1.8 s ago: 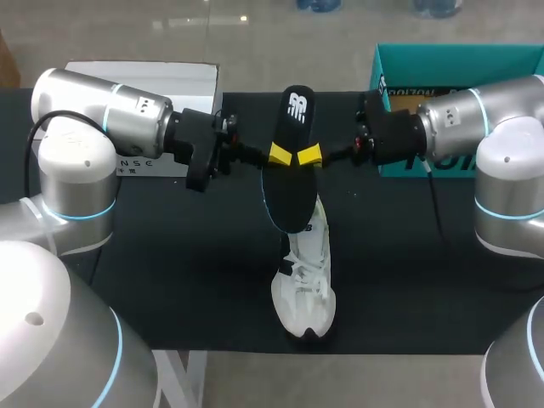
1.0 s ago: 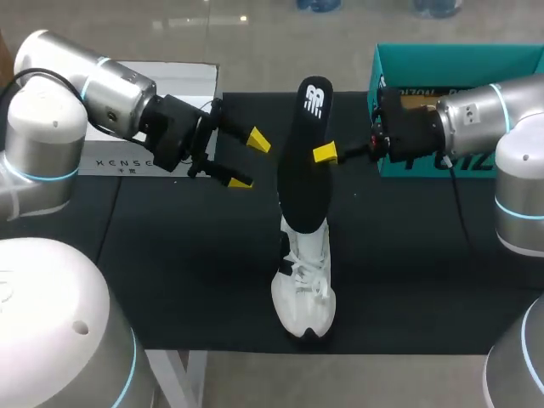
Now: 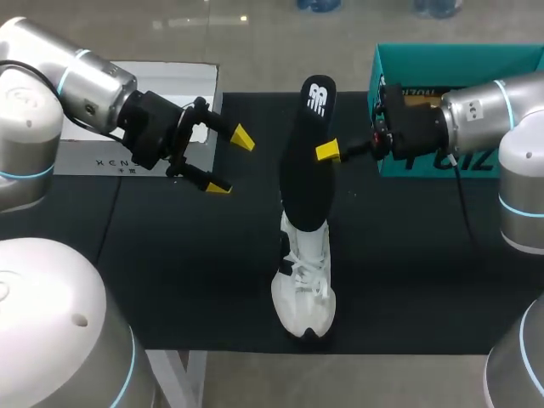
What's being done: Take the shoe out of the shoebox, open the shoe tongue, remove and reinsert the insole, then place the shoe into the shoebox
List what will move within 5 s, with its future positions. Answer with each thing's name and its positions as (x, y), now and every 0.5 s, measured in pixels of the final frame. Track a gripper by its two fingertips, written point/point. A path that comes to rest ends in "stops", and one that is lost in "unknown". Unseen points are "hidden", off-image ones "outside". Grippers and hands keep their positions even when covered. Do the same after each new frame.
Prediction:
black insole: (309, 156) (309, 156) (309, 156) (309, 156) (309, 156) (318, 137) (303, 148) (306, 160) (310, 167) (307, 189) (305, 207)
left gripper: (253, 150)/(230, 192) (212, 145)/(184, 191) (191, 168)/(161, 216) (178, 181)/(147, 228) stops
right gripper: (317, 155)/(319, 160) (317, 155)/(319, 160) (317, 155)/(319, 160) (317, 155)/(319, 160) (317, 155)/(319, 160) (326, 136)/(327, 141) (309, 147)/(310, 152) (312, 159)/(314, 163) (317, 166)/(318, 170) (314, 186)/(316, 190) (311, 204)/(313, 208)

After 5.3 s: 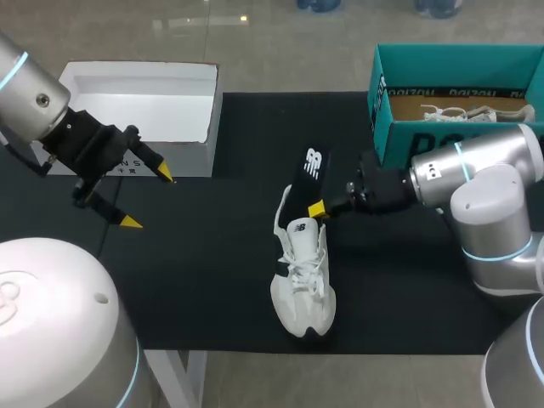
black insole: (303, 215) (306, 213) (307, 215) (302, 233) (304, 234) (304, 234) (301, 247) (300, 258) (302, 258) (302, 258) (302, 263)
right gripper: (309, 212)/(311, 216) (311, 203)/(313, 206) (311, 201)/(312, 204) (302, 220)/(303, 223) (303, 208)/(309, 217) (308, 200)/(311, 205) (303, 212)/(306, 217) (299, 227)/(302, 230) (300, 208)/(313, 224) (304, 209)/(312, 219) (304, 218)/(307, 221)

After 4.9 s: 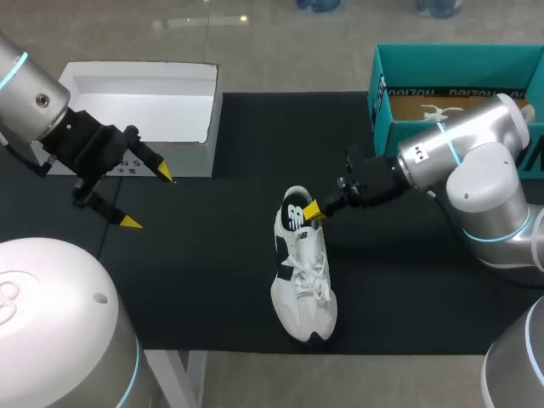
right gripper: (304, 216)/(307, 219) (303, 224)/(306, 228) (303, 215)/(314, 223) (305, 197)/(329, 211) (308, 192)/(343, 208) (304, 198)/(340, 208) (304, 208)/(319, 210) (304, 221)/(307, 221) (302, 227)/(304, 227) (299, 230)/(301, 230) (296, 232)/(299, 232)

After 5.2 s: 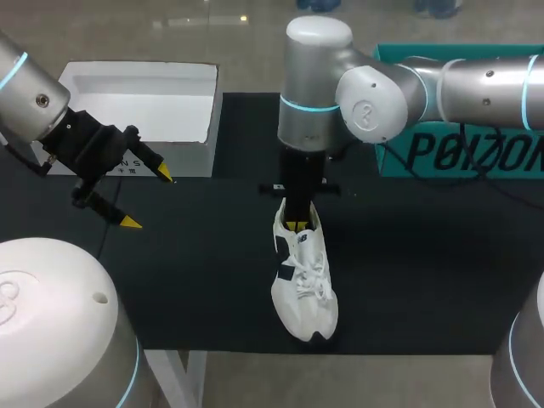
right gripper: (295, 233)/(298, 233) (298, 236)/(301, 236) (303, 237)/(305, 237) (300, 236)/(311, 236) (286, 229)/(321, 228) (282, 227)/(324, 226) (292, 234)/(316, 234) (302, 241)/(309, 241) (308, 227)/(317, 223) (294, 227)/(326, 209) (295, 230)/(321, 212)

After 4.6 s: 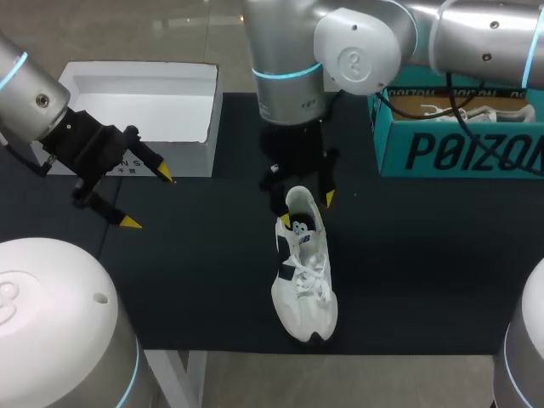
black insole: (304, 271) (304, 271) (304, 271) (304, 271) (304, 271) (304, 271) (304, 271) (306, 271) (316, 272) (326, 272) (328, 254)
white sneaker: (304, 268) (304, 268) (304, 268) (304, 268) (304, 268) (304, 268) (304, 268) (306, 268) (317, 267) (328, 266) (329, 248)
right gripper: (290, 228)/(328, 207) (296, 230)/(320, 213) (302, 233)/(311, 219) (311, 221)/(314, 196) (318, 207)/(314, 171) (306, 203)/(306, 175) (302, 209)/(303, 185) (299, 213)/(300, 199) (300, 211)/(301, 202) (302, 209)/(303, 204) (308, 184)/(309, 179)

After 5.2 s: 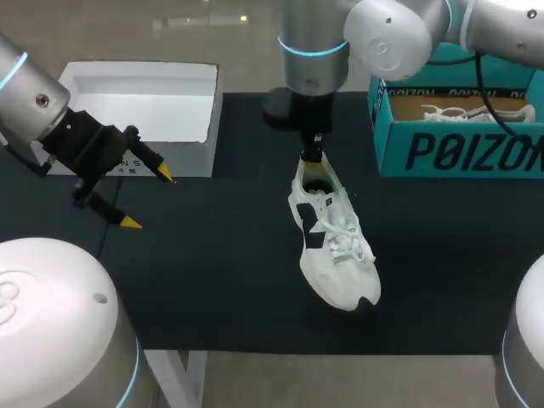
black insole: (333, 241) (349, 212) (348, 199) (349, 196) (351, 193) (367, 175) (432, 150) (462, 136) (462, 121) (457, 88) (476, 53)
white sneaker: (334, 235) (350, 206) (348, 192) (349, 189) (351, 185) (367, 167) (432, 142) (461, 128) (461, 113) (456, 82) (475, 47)
right gripper: (313, 169)/(314, 164) (328, 130)/(329, 125) (328, 109)/(329, 104) (329, 105)/(331, 100) (335, 103)/(337, 98) (371, 88)/(375, 84) (465, 71)/(475, 68) (507, 65)/(521, 59) (515, 55)/(528, 50) (524, 36)/(537, 33) outside

